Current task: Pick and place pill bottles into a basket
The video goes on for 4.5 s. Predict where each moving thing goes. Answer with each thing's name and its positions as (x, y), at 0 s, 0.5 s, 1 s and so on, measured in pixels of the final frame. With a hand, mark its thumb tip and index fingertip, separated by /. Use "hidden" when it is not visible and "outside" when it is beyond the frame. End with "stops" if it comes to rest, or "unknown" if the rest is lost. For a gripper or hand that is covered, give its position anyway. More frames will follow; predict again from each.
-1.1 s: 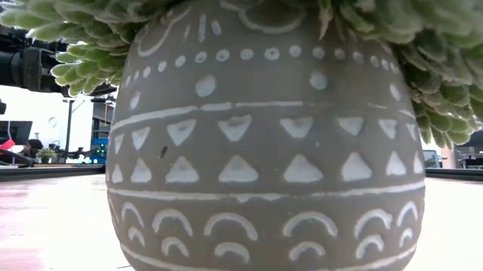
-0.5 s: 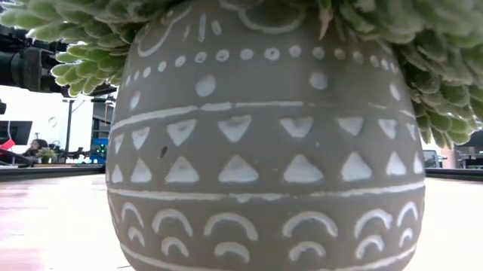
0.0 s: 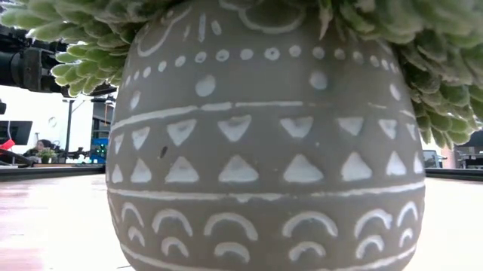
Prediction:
hand on the left: outside (91, 135)/(88, 141) (45, 133)/(42, 140) outside outside outside outside outside outside outside
hand on the right: outside (98, 135)/(97, 139) (60, 132)/(58, 137) (11, 129)/(10, 135) outside outside outside outside outside outside

